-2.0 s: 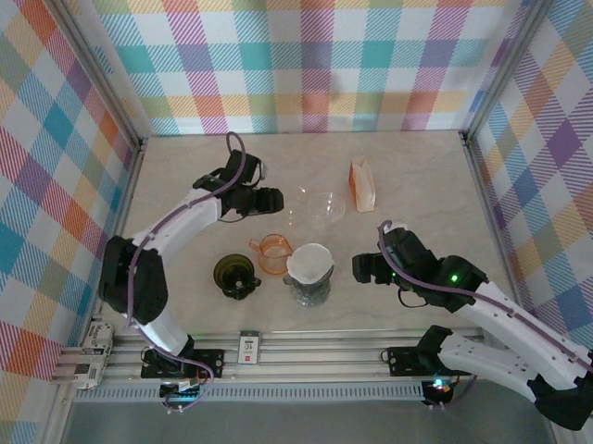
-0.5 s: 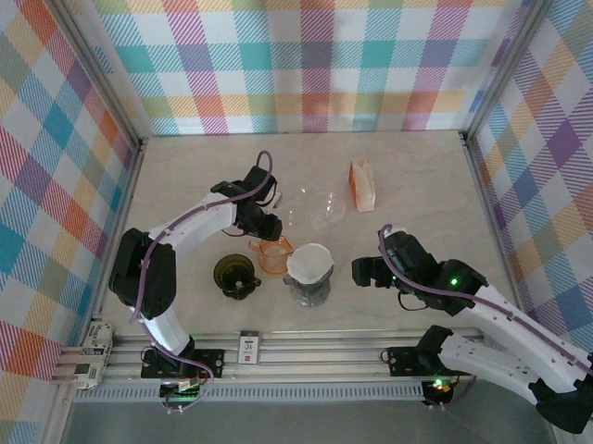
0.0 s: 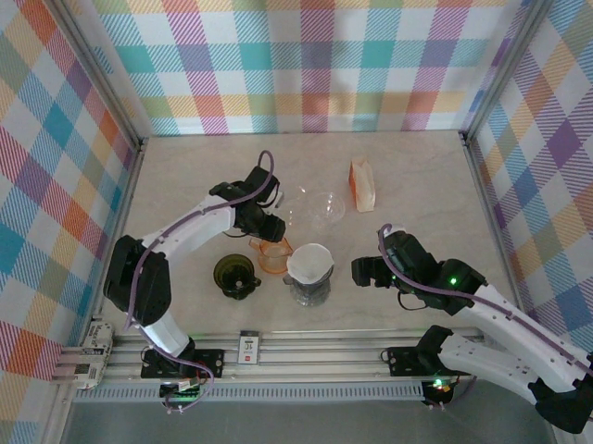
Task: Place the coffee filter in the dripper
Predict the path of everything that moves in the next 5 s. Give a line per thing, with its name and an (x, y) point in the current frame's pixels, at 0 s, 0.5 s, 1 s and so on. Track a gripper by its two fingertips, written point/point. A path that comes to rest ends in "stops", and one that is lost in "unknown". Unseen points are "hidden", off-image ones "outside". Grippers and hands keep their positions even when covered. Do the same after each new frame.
orange glass pitcher: (273, 254) (273, 254) (273, 254) (279, 251) (276, 250) (259, 244) (251, 240) (236, 234) (222, 231) (213, 234) (204, 237)
grey carafe with lined dripper: (309, 274) (309, 274) (309, 274) (309, 274) (309, 274) (309, 274) (309, 274) (296, 264) (282, 252) (267, 235) (251, 219)
robot's left gripper: (261, 230)/(277, 235) (260, 234)/(275, 239) (262, 238)/(269, 240) (265, 239)/(267, 240) (261, 238)/(262, 238) (242, 234)/(243, 234) (232, 232)/(233, 232) (214, 226)/(214, 226) (198, 226)/(198, 226) (175, 232)/(175, 232) (174, 236)/(175, 236)
robot's right gripper: (358, 265)/(391, 261) (359, 267)/(392, 263) (359, 267)/(392, 263) (362, 274)/(395, 271) (361, 282)/(393, 279) (343, 306)/(365, 301) (326, 303)/(339, 298) (315, 297)/(325, 292) (295, 279)/(305, 275) (273, 254)/(284, 251) (258, 240)/(270, 237)

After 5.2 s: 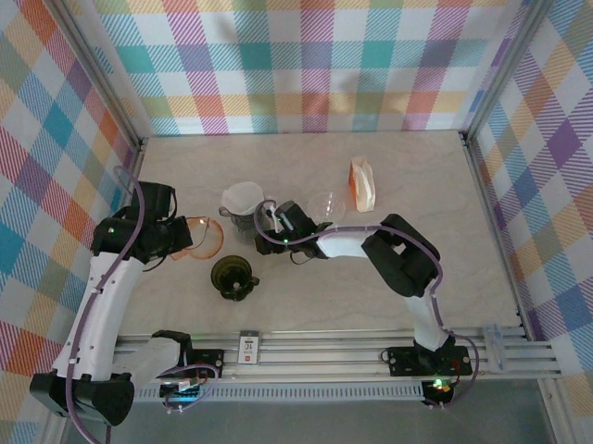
orange glass pitcher: (200, 238) (233, 251) (267, 264) (300, 277) stops
dark green dripper: (233, 277) (233, 277) (233, 277) (233, 277) (233, 277) (233, 277) (233, 277) (237, 272) (244, 264) (258, 257) (302, 256)
robot's left gripper: (177, 239)/(177, 239) (213, 250)/(213, 250) (276, 260)/(277, 260) (285, 267)/(287, 267) (280, 264)/(292, 267) (238, 262)/(256, 259) (209, 291)/(222, 283) (213, 287)/(217, 285) (217, 281)/(217, 281) (249, 258)/(249, 258) (283, 253)/(284, 253)
robot's right gripper: (258, 243)/(272, 240) (293, 259)/(312, 254) (343, 263)/(367, 260) (353, 270)/(379, 267) (353, 271)/(380, 269) stops

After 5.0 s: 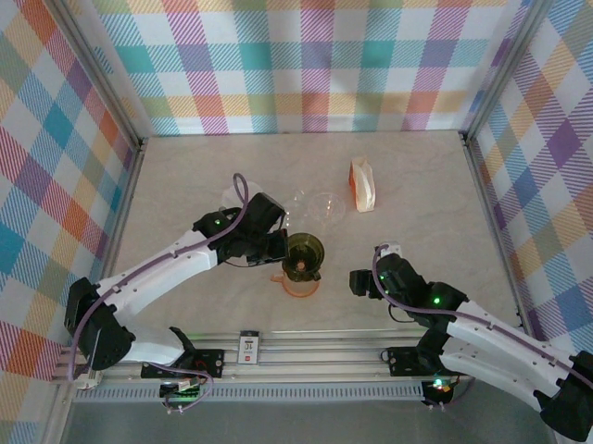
white paper coffee filter: (364, 184) (364, 184) (364, 184) (364, 184) (364, 184) (364, 184) (364, 184) (363, 184) (361, 194) (354, 218) (341, 243)
robot's left gripper: (283, 253)/(284, 253) (282, 254)/(283, 254) (279, 258)/(279, 258) (265, 257)/(286, 252) (245, 243)/(276, 234) (236, 259)/(266, 252) (236, 261)/(266, 254) (235, 261)/(265, 254) (235, 261)/(265, 254) (235, 261)/(265, 254) (232, 266)/(263, 258)
robot's right gripper: (355, 275)/(382, 273) (355, 275)/(382, 273) (355, 275)/(382, 273) (354, 275)/(382, 273) (353, 240)/(377, 242) (364, 191)/(376, 193) (357, 184)/(365, 185) (356, 183)/(360, 183) (359, 184)/(361, 184) (371, 193)/(373, 193) (341, 243)/(343, 242)

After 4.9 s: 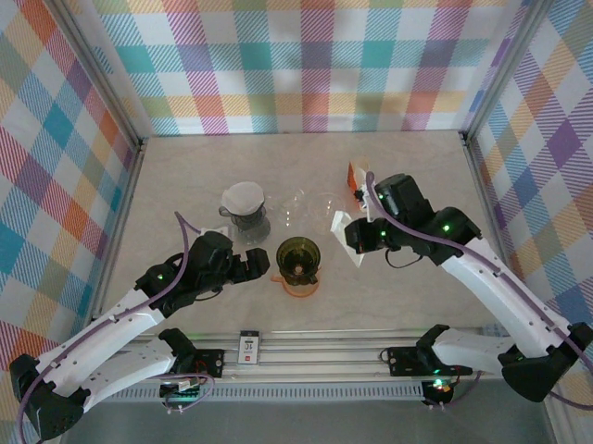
white paper coffee filter: (348, 238) (318, 253) (298, 250) (296, 253) (297, 254) (298, 253) (299, 252) (299, 253) (298, 254) stops
robot's left gripper: (232, 265)/(263, 258) (231, 267)/(262, 260) (232, 266)/(262, 259) (234, 263)/(264, 256) (246, 255)/(277, 248) (251, 256)/(281, 249) (250, 256)/(280, 249) (250, 255)/(279, 248) (249, 255)/(279, 247) (252, 257)/(281, 249) (256, 259)/(278, 254)
robot's right gripper: (346, 235)/(349, 234) (316, 257)/(319, 256) (299, 257)/(306, 255) (288, 258)/(301, 253) (288, 272)/(298, 267) (294, 260)/(313, 249) (312, 243)/(322, 238) (304, 252)/(324, 238) (300, 259)/(325, 241) (300, 263)/(324, 246) (299, 263)/(325, 247)

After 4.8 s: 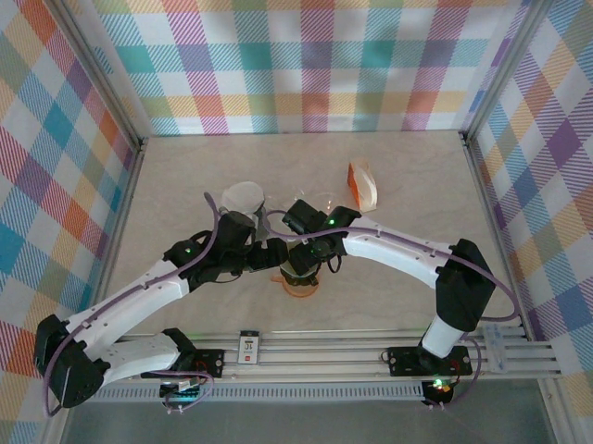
robot's right gripper: (300, 263)/(325, 247) (299, 261)/(325, 246) (309, 255)/(337, 243) (304, 257)/(331, 244) (303, 260)/(329, 247) (303, 260)/(329, 247) (304, 256)/(331, 243) (302, 261)/(329, 248) (302, 260)/(329, 247) (313, 253)/(342, 240) (314, 248)/(344, 237)

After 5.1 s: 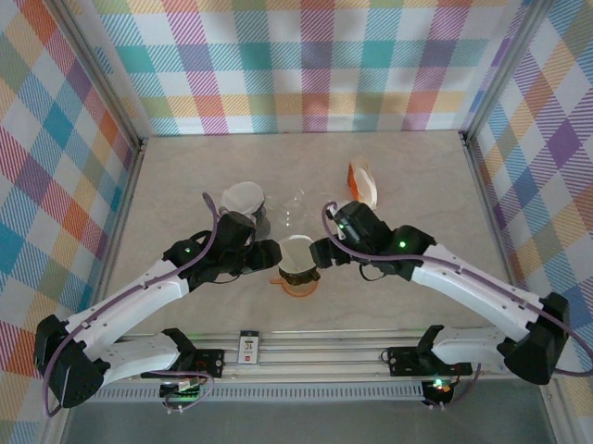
orange glass pitcher: (298, 277) (298, 277) (298, 277) (298, 277) (298, 277) (297, 276) (294, 273) (289, 269) (279, 263) (268, 257) (266, 255)
dark green dripper: (297, 261) (298, 261) (298, 261) (298, 261) (298, 261) (297, 260) (293, 257) (288, 253) (277, 246) (265, 240) (262, 239)
white paper coffee filter: (297, 254) (297, 254) (297, 254) (297, 254) (297, 254) (296, 253) (293, 250) (287, 245) (276, 238) (264, 232) (261, 230)
robot's left gripper: (256, 259)/(276, 254) (253, 255)/(279, 247) (245, 249)/(271, 240) (233, 255)/(262, 245) (222, 257)/(251, 247) (219, 259)/(249, 248) (218, 260)/(247, 250) (216, 260)/(246, 249) (214, 261)/(244, 250) (210, 260)/(240, 249) (209, 259)/(239, 247)
robot's right gripper: (317, 248)/(347, 236) (332, 264)/(362, 254) (335, 289)/(359, 281) (323, 295)/(341, 287) (317, 293)/(331, 286) (314, 293)/(326, 287) (308, 290)/(318, 283) (300, 286)/(310, 279) (290, 282)/(300, 275) (279, 274)/(287, 267) (281, 278)/(294, 268)

